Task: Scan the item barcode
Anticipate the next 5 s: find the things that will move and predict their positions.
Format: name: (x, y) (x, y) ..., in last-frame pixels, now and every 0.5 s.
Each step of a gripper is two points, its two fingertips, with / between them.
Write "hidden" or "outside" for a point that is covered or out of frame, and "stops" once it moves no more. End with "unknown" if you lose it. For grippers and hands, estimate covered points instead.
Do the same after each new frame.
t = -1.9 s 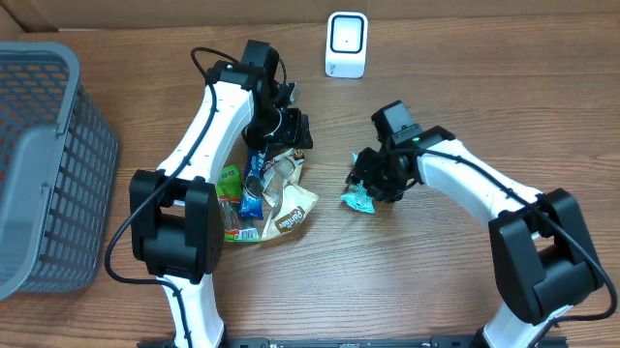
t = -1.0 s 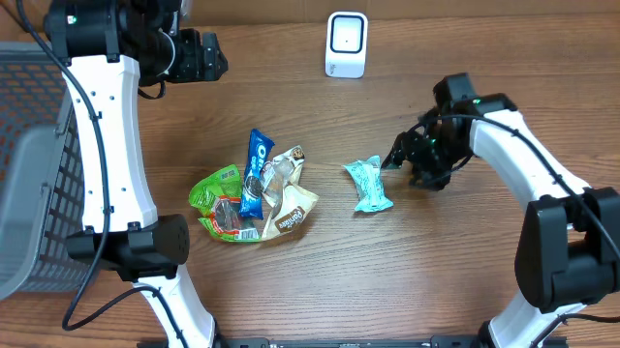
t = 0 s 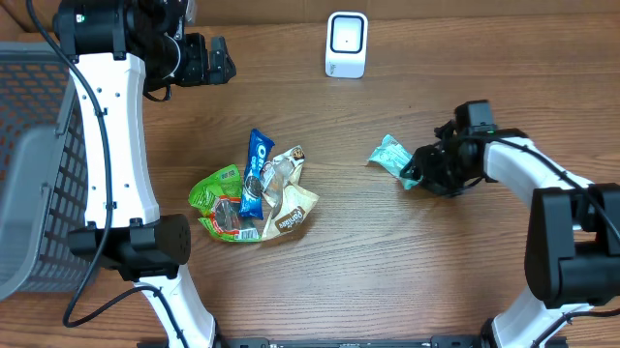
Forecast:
teal snack packet: (395, 160) (404, 156) (404, 156) (382, 155) (389, 154) (406, 118) (401, 80) (391, 43) (381, 6) (373, 6) (363, 18)
robot's right gripper: (403, 174)/(423, 184) (417, 147)/(449, 156) (403, 146)/(431, 158) (391, 163)/(398, 166) (402, 164)/(403, 165) (424, 122)/(425, 121) (437, 98)/(438, 97) (442, 71)/(443, 70) (413, 14)/(414, 13) (388, 19)/(390, 18) (375, 18)/(376, 17)

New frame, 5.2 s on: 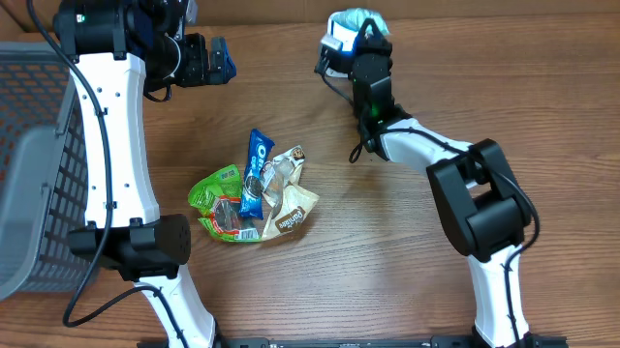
teal snack packet: (358, 23) (360, 21) (362, 15) (368, 17) (377, 52) (386, 87) (451, 129) (503, 162) stops
robot's right gripper: (369, 29)/(369, 28) (373, 22)/(373, 21) (372, 21)/(372, 20) (377, 15)/(377, 14) (365, 28)/(366, 27) (410, 96)/(412, 96) (510, 152)/(511, 153) (476, 134)/(500, 161) (357, 125)/(384, 133) (288, 184)/(319, 185) (274, 187)/(301, 193)

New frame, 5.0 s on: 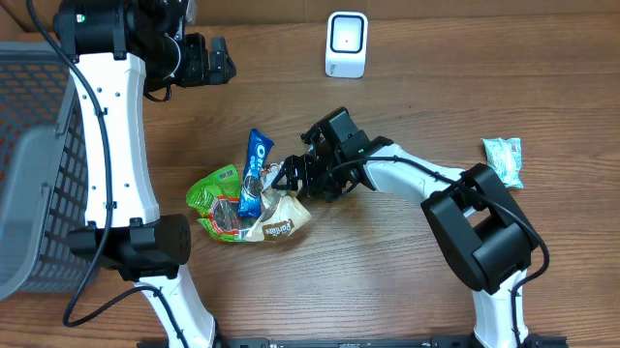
beige and brown snack pouch: (279, 203) (276, 212) (303, 190) (327, 141) (345, 108) (351, 98) hidden (389, 10) (386, 16) (386, 12) (384, 12)
robot's right gripper: (274, 187)/(301, 193) (274, 213)/(289, 217) (301, 189)/(306, 190) (322, 125)/(326, 123) (349, 98)/(351, 96) (355, 62)/(357, 60) outside outside (391, 12)/(391, 12) stops

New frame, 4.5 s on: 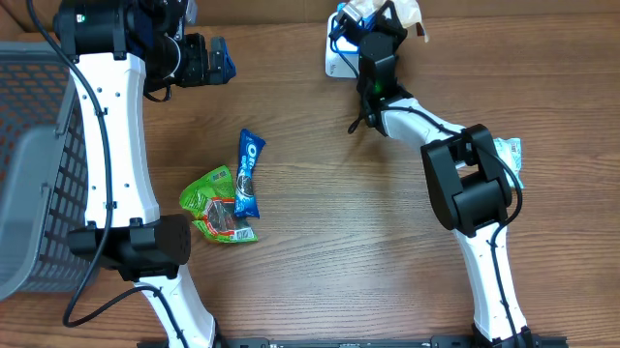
beige and brown snack pouch: (386, 12) (384, 12) (382, 12) (380, 12) (357, 38) (379, 81) (523, 99) (532, 149) (539, 146) (551, 141) (552, 141)
robot's right gripper: (390, 8)/(390, 8) (389, 10)/(390, 10) (389, 11)/(389, 11) (381, 7)/(381, 7) (358, 30)/(358, 30) (403, 66)/(403, 66) (542, 102)/(542, 102) (536, 148)/(542, 154) (532, 121)/(550, 144) (456, 68)/(481, 88) (319, 104)/(348, 111)

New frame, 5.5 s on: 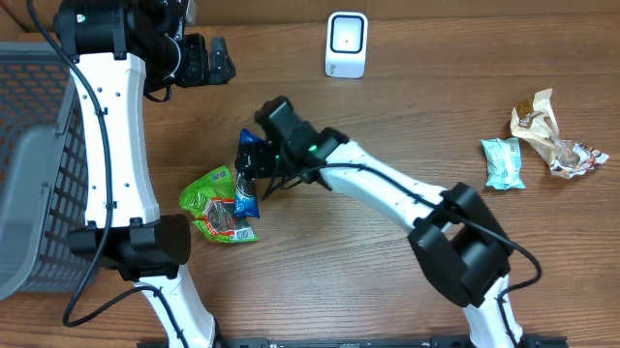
blue Oreo pack: (248, 173) (253, 177) (290, 174) (318, 173) (325, 178) (330, 181) (336, 182) (345, 173) (358, 124) (358, 92) (359, 83)
robot's right gripper: (238, 164)/(270, 162) (243, 189)/(264, 186) (292, 193)/(302, 194) (334, 183)/(358, 188) (331, 164)/(351, 154) (322, 176)/(337, 161) (337, 172)/(339, 170) (336, 177)/(336, 176) (354, 111)/(354, 111) (354, 76)/(354, 76) (355, 73)/(355, 73)

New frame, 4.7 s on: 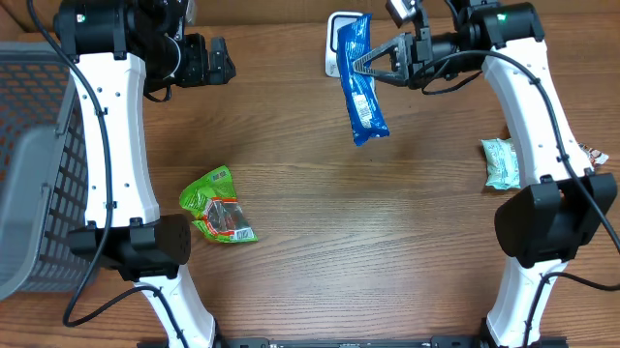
blue Oreo pack: (360, 80) (358, 84) (339, 37) (342, 26) (345, 16) (346, 8) (344, 9) (342, 9) (341, 15) (347, 30) hidden
robot's right gripper: (356, 71)/(356, 71) (353, 78)/(353, 78) (341, 26)/(341, 26) outside outside outside outside (339, 1)/(339, 1) (338, 2)/(339, 2) (342, 28)/(342, 28) (381, 13)/(381, 13)

